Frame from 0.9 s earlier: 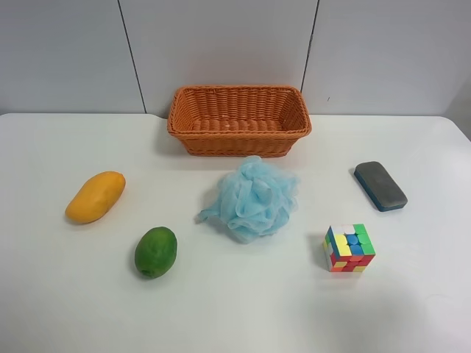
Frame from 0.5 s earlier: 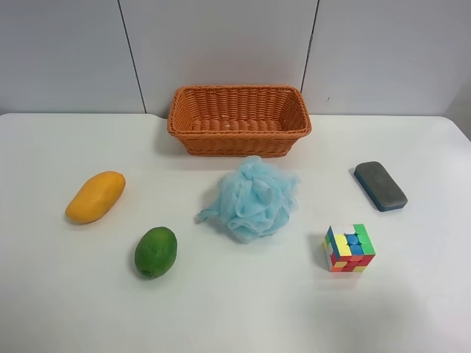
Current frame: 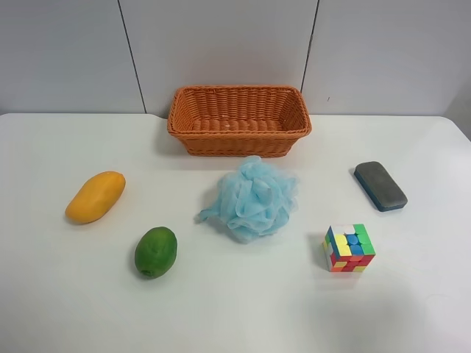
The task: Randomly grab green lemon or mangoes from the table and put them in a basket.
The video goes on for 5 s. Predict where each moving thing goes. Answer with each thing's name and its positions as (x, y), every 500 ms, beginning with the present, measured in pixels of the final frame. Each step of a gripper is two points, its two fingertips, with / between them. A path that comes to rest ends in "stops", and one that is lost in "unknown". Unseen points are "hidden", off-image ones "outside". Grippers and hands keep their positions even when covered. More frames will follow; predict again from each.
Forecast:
green lemon: (155, 252) (155, 252) (155, 252) (155, 252) (155, 252) (158, 255) (160, 257) (164, 261) (169, 252) (189, 163) (230, 42)
black robot gripper: outside outside outside (115, 204)/(177, 233) (141, 230)/(205, 254) (142, 239)/(204, 262) (143, 249)/(203, 271) (147, 256)/(197, 275) (153, 247)/(192, 260) (175, 159)/(214, 169) (216, 39)/(253, 43)

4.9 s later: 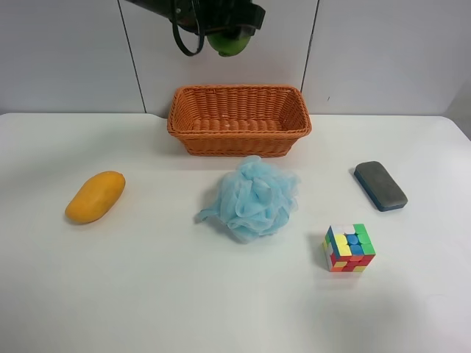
green lemon: (229, 35) (237, 76) (240, 92) (246, 114) (241, 113) (244, 114) stops
black robot gripper: (214, 32)/(252, 35) (226, 77)/(257, 85) (230, 93)/(259, 103) (232, 91)/(262, 102) (204, 78)/(221, 85) outside outside outside outside outside outside

